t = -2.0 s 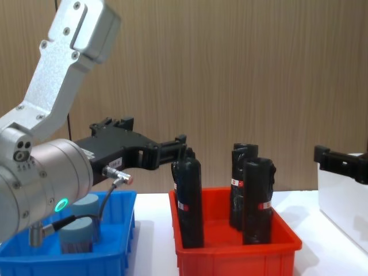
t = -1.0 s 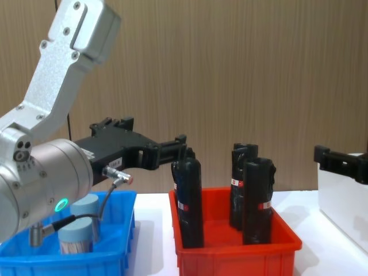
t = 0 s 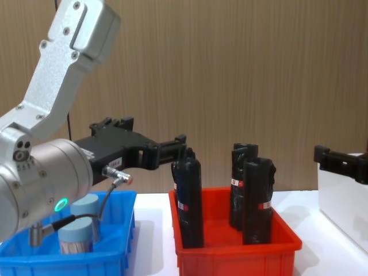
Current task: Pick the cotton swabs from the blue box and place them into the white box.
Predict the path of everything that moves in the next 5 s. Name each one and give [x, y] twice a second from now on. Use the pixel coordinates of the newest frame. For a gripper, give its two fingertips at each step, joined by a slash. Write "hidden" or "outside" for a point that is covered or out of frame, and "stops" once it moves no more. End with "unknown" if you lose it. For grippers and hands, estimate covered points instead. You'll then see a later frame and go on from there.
clear swab jar with blue lid: [76, 240] [76, 240] [76, 240] [76, 240] [76, 240] [76, 240] [78, 237] [83, 202] [115, 176] [153, 158] [188, 148]
left gripper: [182, 141]/[129, 124] [167, 158]/[117, 141] [131, 179]/[83, 168] [108, 200]/[61, 192] [103, 217]/[58, 210] [103, 228]/[62, 223] [97, 230]/[72, 225] [103, 193]/[76, 185] [135, 165]/[107, 157] [171, 145]/[145, 137] [205, 134]/[182, 126]

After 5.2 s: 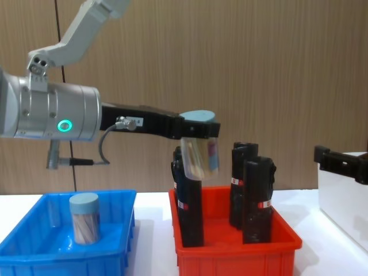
clear swab jar with blue lid: [200, 145] [210, 141] [213, 140] [213, 140] [213, 140] [213, 140] [213, 139] [213, 139] [214, 143] [219, 161] [223, 162]
left gripper: [217, 130]/[195, 123] [228, 126]/[206, 119] [231, 124]/[210, 118] [232, 124]/[210, 118] [232, 124]/[210, 118] [232, 124]/[210, 118] [232, 124]/[210, 118] [232, 124]/[210, 117] [232, 124]/[209, 117] [235, 126]/[203, 114] [236, 126]/[202, 114]
right gripper: [317, 154]/[367, 144] [313, 155]/[365, 144] [292, 157]/[337, 143] [260, 157]/[298, 140] [236, 161]/[269, 147] [223, 162]/[252, 150] [215, 161]/[241, 149] [207, 159]/[230, 149] [201, 157]/[222, 148] [201, 156]/[223, 148] [205, 158]/[228, 149]

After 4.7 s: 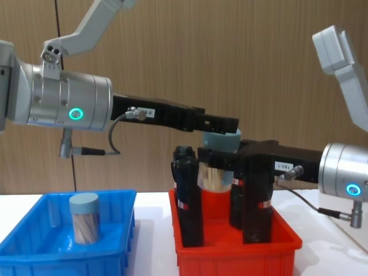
clear swab jar with blue lid: [219, 160] [226, 163] [263, 163] hidden hidden hidden hidden hidden hidden hidden hidden
left gripper: [236, 126]/[202, 114] [236, 126]/[202, 114] [236, 126]/[202, 114] [236, 126]/[202, 114] [236, 126]/[202, 114] [236, 126]/[202, 114] [236, 126]/[202, 114] [236, 126]/[202, 115] [235, 127]/[201, 115] [228, 136]/[191, 121] [217, 144]/[176, 125]
right gripper: [201, 155]/[223, 147] [208, 159]/[231, 151] [244, 160]/[269, 152] [287, 152]/[304, 145] [331, 144]/[340, 138] [366, 137]/[367, 132] outside outside outside [367, 156]/[367, 150] [362, 160]/[367, 152]

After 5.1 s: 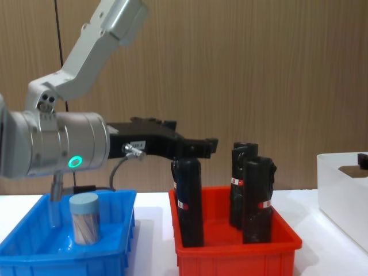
left gripper: [214, 145]/[173, 126] [201, 145]/[155, 126] [188, 143]/[138, 125] [183, 142]/[130, 124] stops
right gripper: [361, 160]/[367, 152] [349, 162]/[367, 153] [337, 162]/[367, 152] [326, 159]/[367, 149] [317, 155]/[367, 145] [317, 154]/[367, 144] [315, 154]/[366, 144] [304, 153]/[353, 144] [287, 152]/[329, 144] [271, 152]/[306, 145] [266, 158]/[295, 149]

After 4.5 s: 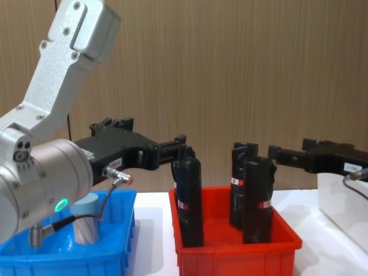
black garbage bag roll: [258, 202] [258, 202] [258, 202] [258, 202] [258, 202] [258, 201] [258, 200] [259, 182] [277, 142] [316, 106] hidden
right gripper: [271, 152]/[306, 145] [266, 158]/[295, 149] [261, 163]/[284, 153] [257, 166]/[278, 156] [254, 169]/[275, 159] [252, 171]/[270, 162] [252, 172]/[266, 164] [256, 153]/[270, 146] [277, 112]/[292, 106] [318, 75]/[332, 69] outside

